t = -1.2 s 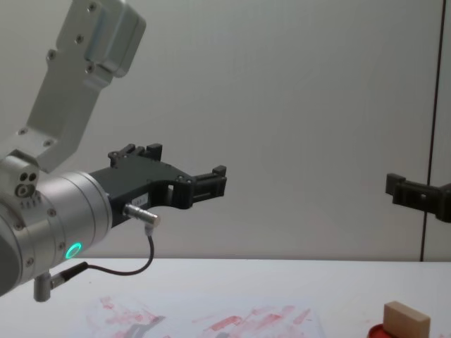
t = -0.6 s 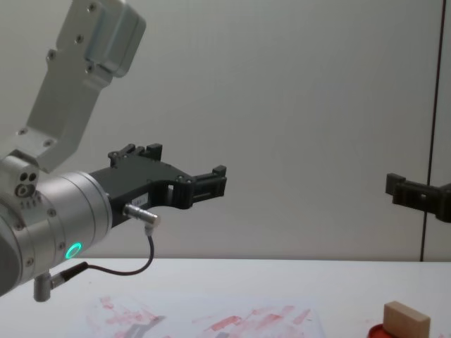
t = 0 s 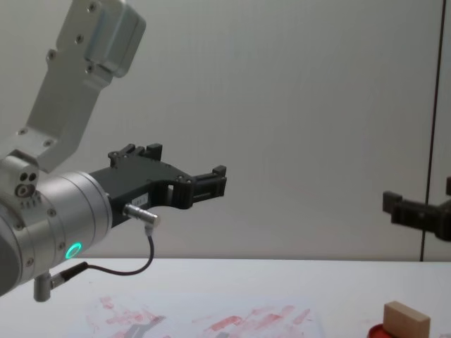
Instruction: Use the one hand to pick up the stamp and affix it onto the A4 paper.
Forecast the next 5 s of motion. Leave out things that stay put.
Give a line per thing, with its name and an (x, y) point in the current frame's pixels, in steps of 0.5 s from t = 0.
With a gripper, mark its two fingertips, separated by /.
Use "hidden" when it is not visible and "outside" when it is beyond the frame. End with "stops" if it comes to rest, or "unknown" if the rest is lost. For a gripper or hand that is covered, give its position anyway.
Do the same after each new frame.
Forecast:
wooden block stamp: (407, 323) (407, 323) (407, 323) (407, 323) (403, 323) (391, 308) (360, 307) (329, 325) (314, 337) hidden (313, 335)
robot's right gripper: (384, 202)/(443, 186) (386, 257)/(440, 237) (382, 304)/(433, 284) (378, 329)/(420, 314) (389, 326)/(407, 320) (385, 304)/(397, 300) (349, 301)/(360, 295) (314, 329)/(325, 321) outside outside outside

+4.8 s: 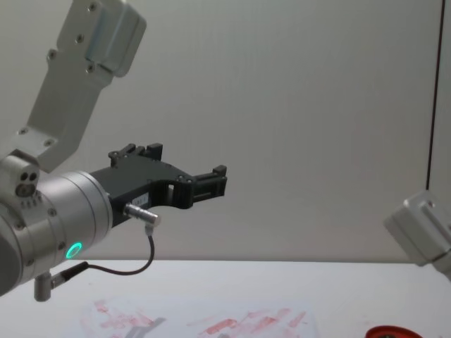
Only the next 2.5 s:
wooden block stamp: hidden (330, 324) (371, 295) (396, 310) (401, 321) (401, 321)
robot's right gripper: outside (318, 306)/(328, 299) (362, 288)/(373, 282) (387, 310)/(397, 304) (387, 324)/(405, 312) (375, 296)/(414, 275)

